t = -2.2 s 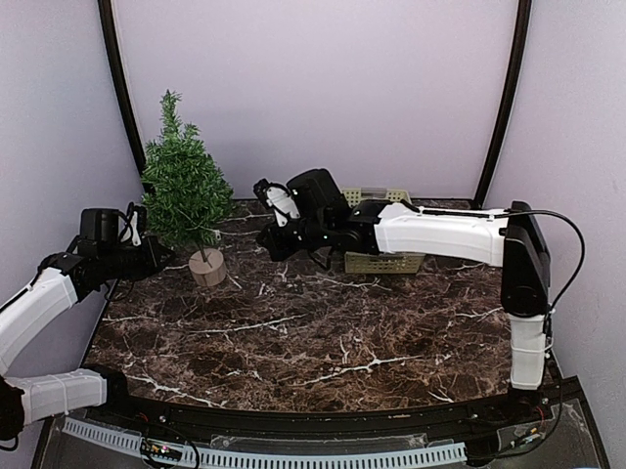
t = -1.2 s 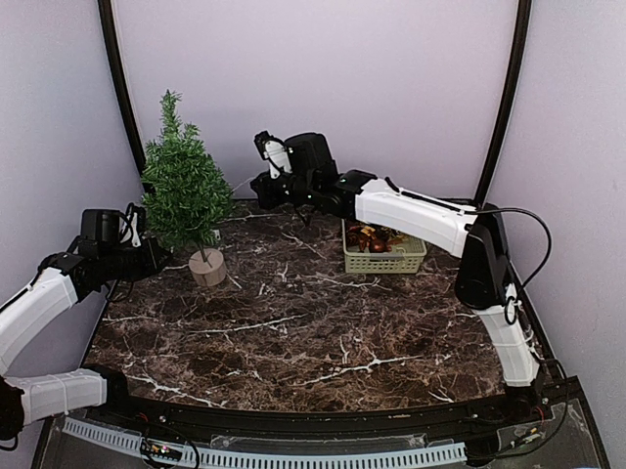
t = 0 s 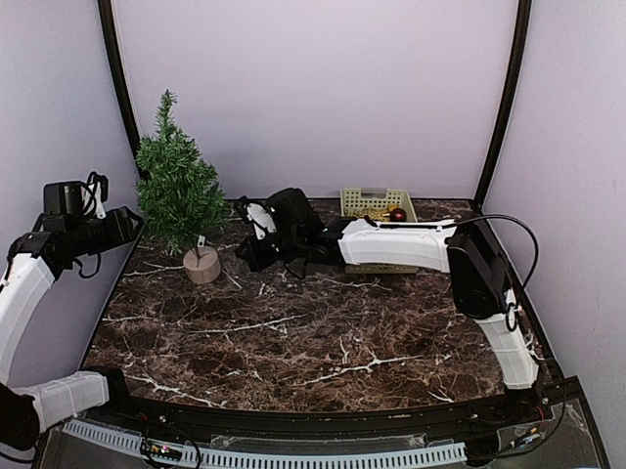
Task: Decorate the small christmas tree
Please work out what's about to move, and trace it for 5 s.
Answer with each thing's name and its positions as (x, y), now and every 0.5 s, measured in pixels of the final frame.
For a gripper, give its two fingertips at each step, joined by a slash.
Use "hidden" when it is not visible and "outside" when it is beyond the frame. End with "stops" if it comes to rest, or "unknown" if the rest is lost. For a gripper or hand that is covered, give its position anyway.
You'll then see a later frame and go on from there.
thin wire string lights: (200, 230) (201, 227) (201, 219) (198, 216) (197, 214) (196, 211) (193, 212) stops
robot's left gripper: (123, 229)/(143, 221) (166, 238)/(188, 231) (168, 228)/(184, 223) (172, 228)/(176, 227) (175, 231)/(176, 230) (174, 237)/(175, 237) (171, 237)/(173, 236) (154, 231)/(155, 231) (156, 229)/(157, 229) (157, 230)/(158, 229) (148, 231)/(161, 228)
robot's right gripper: (238, 253)/(239, 253) (241, 233)/(242, 232) (245, 218)/(245, 218) (240, 205)/(241, 205) (237, 192)/(237, 192) (222, 178)/(223, 178) (214, 181)/(215, 181) (225, 207)/(225, 206) (221, 189)/(221, 189) (225, 204)/(226, 204) (231, 242)/(244, 234)

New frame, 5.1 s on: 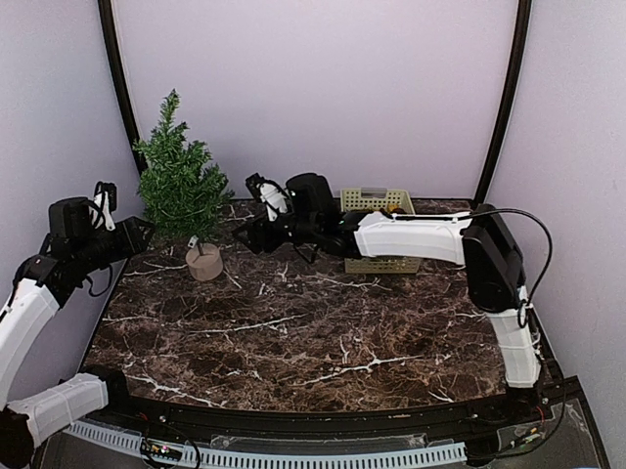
small green christmas tree: (183, 191) (183, 191) (183, 191) (184, 192) (190, 193) (206, 199) (223, 212) (231, 212) (237, 212) (232, 213) (227, 216)
thin wire string lights: (190, 215) (190, 215) (190, 215) (190, 215) (196, 217) (208, 224) (220, 240) (228, 239) (235, 238) (232, 240) (228, 243)
robot's left gripper: (137, 233)/(154, 227) (133, 233)/(156, 214) (140, 212)/(162, 199) (152, 198)/(165, 193) (167, 201)/(168, 201) (180, 208)/(181, 208) (195, 212)/(196, 212) (207, 215)/(207, 215) (207, 213)/(207, 213) (205, 212)/(205, 212) (186, 208)/(195, 209)
robot's right gripper: (235, 233)/(255, 221) (262, 195)/(289, 191) (282, 213)/(308, 211) (291, 222)/(316, 218) (295, 227)/(321, 222) (295, 224)/(321, 219) (357, 215)/(388, 218) (373, 230)/(401, 238) (360, 227)/(385, 236) (352, 216)/(374, 229) (360, 220)/(361, 221)

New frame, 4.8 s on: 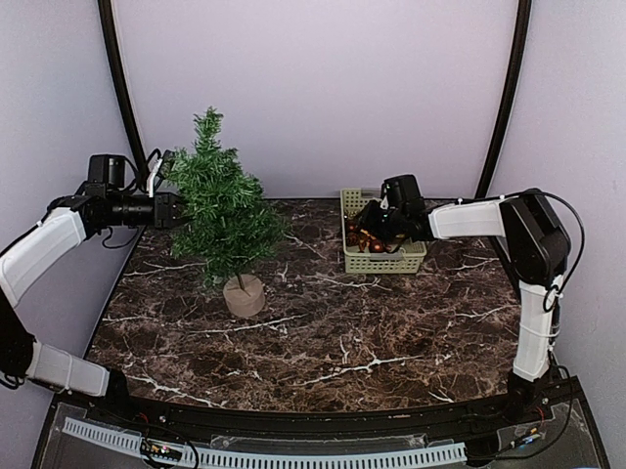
thin wire string lights: (378, 227) (377, 210) (395, 187) (395, 204) (371, 230) (348, 257) (296, 285) (259, 286) (254, 264) (254, 250) (251, 244)
robot's left gripper: (197, 209)/(201, 210) (150, 208)/(170, 208) (183, 258)/(199, 256) (208, 286)/(228, 286) (205, 275)/(223, 273) (208, 277)/(220, 275) (207, 280)/(217, 277) (205, 280)/(206, 280) (192, 279)/(193, 278) (192, 271)/(193, 271) (191, 271)/(192, 270)
robot's right gripper: (356, 218)/(364, 224) (378, 177)/(378, 178) (419, 134)/(419, 134) (441, 157)/(442, 157) (411, 245)/(439, 253) (325, 283)/(347, 270) (283, 305)/(300, 284) (287, 298)/(287, 298) (311, 265)/(311, 265) (307, 260)/(307, 259) (309, 239)/(309, 239)

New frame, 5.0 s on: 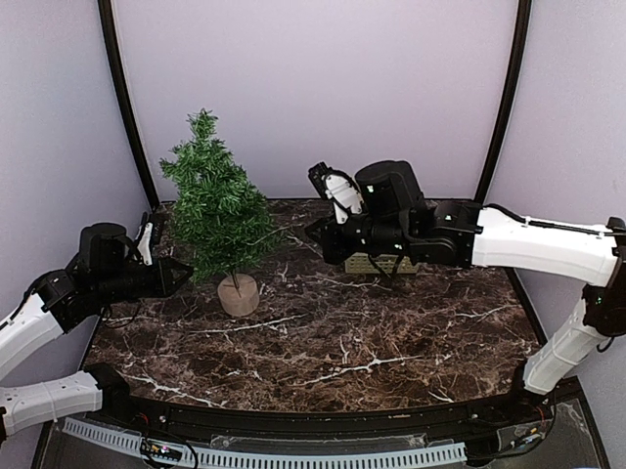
thin wire string lights: (250, 243) (250, 228) (241, 240) (228, 246) (230, 240) (232, 241) (234, 242) (229, 249) (226, 246) (220, 241) (221, 236)
robot's left gripper: (190, 270)/(191, 270) (189, 270)/(190, 270) (186, 265)/(187, 265) (170, 232)/(182, 232) (157, 229)/(177, 228) (203, 267)/(223, 260) (221, 261)/(223, 260) (195, 277)/(196, 277) (192, 280)/(193, 280) (189, 280)/(190, 280) (185, 280)/(186, 280)
robot's right gripper: (308, 231)/(309, 230) (291, 200)/(291, 200) (281, 223)/(281, 222) (269, 266)/(270, 265) (268, 244)/(269, 244) (268, 247)/(268, 246) (267, 248)/(268, 248) (261, 272)/(262, 271) (257, 234)/(258, 233) (245, 217)/(245, 216) (252, 209)/(253, 209)

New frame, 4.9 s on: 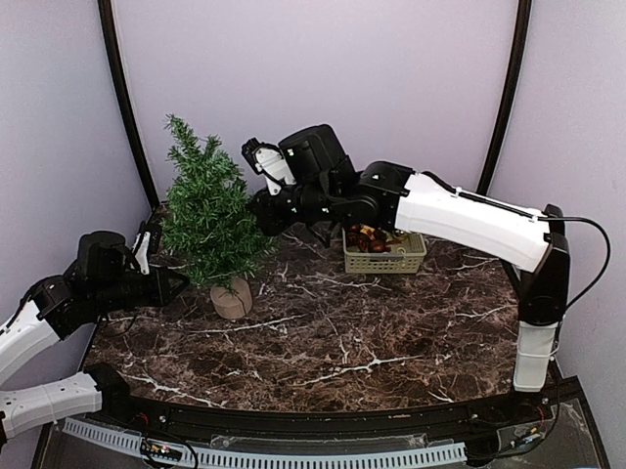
small green christmas tree: (214, 220) (207, 220) (207, 220) (207, 220) (207, 220) (210, 221) (210, 220) (208, 217) (204, 214) stops
thin wire string lights: (216, 246) (210, 246) (210, 246) (210, 246) (210, 246) (213, 247) (213, 247) (210, 243) (206, 240) stops
thin wire string lights: (222, 235) (215, 236) (218, 250) (222, 264) (225, 277) (238, 254) (243, 234) (237, 218) (231, 205) (234, 203) (242, 193)
robot's left gripper: (186, 280)/(187, 280) (175, 268)/(177, 268) (159, 257)/(179, 257) (163, 289)/(181, 282) (181, 295)/(195, 284) (202, 292)/(210, 287) (193, 286)/(193, 285) (172, 271)/(173, 271) (173, 251)/(174, 251) (154, 244)/(169, 244) (141, 242)/(164, 239)
robot's right gripper: (252, 208)/(253, 208) (250, 233)/(260, 227) (291, 273)/(322, 252) (277, 331)/(300, 306) (267, 324)/(269, 322) (312, 268)/(312, 267) (318, 224)/(319, 224) (316, 200)/(317, 200) (304, 192)/(305, 192) (304, 193)/(305, 192) (305, 172)/(305, 172)

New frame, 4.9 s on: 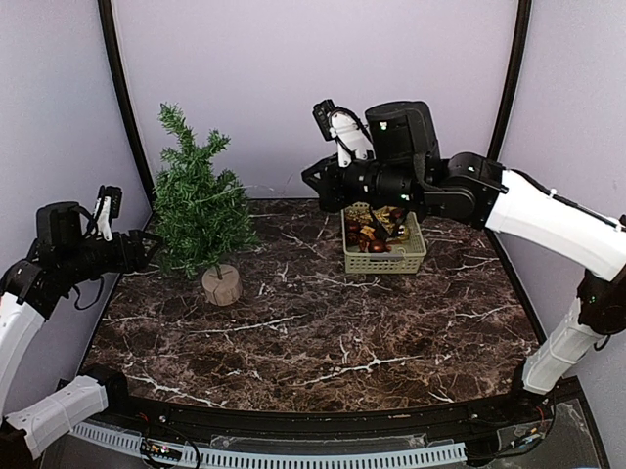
small green christmas tree: (203, 211) (203, 211) (204, 210) (204, 209) (204, 208) (206, 206) (207, 201) stops
thin wire string lights: (206, 236) (206, 236) (207, 235) (207, 234) (207, 234) (208, 231) (210, 226) stops
thin wire string lights: (242, 195) (244, 186) (239, 208) (234, 223) (232, 229) (228, 232) (224, 227) (223, 225) (223, 225) (223, 225) (218, 227)
robot's left gripper: (139, 242)/(162, 240) (152, 274)/(173, 263) (168, 272)/(171, 270) (170, 271)/(171, 270) (169, 271)/(169, 270) (167, 266)/(168, 266) (161, 245)/(167, 243) (146, 255)/(166, 248) (168, 268)/(180, 262) (174, 256)/(176, 255) (169, 246)/(170, 246)
robot's right gripper: (305, 176)/(306, 175) (294, 156)/(295, 156) (290, 177)/(291, 176) (306, 198)/(306, 198) (302, 239)/(303, 238) (292, 234)/(293, 234) (282, 240)/(282, 240) (278, 232)/(278, 231) (278, 232)/(279, 232) (279, 233)/(279, 233) (271, 251)/(271, 250)

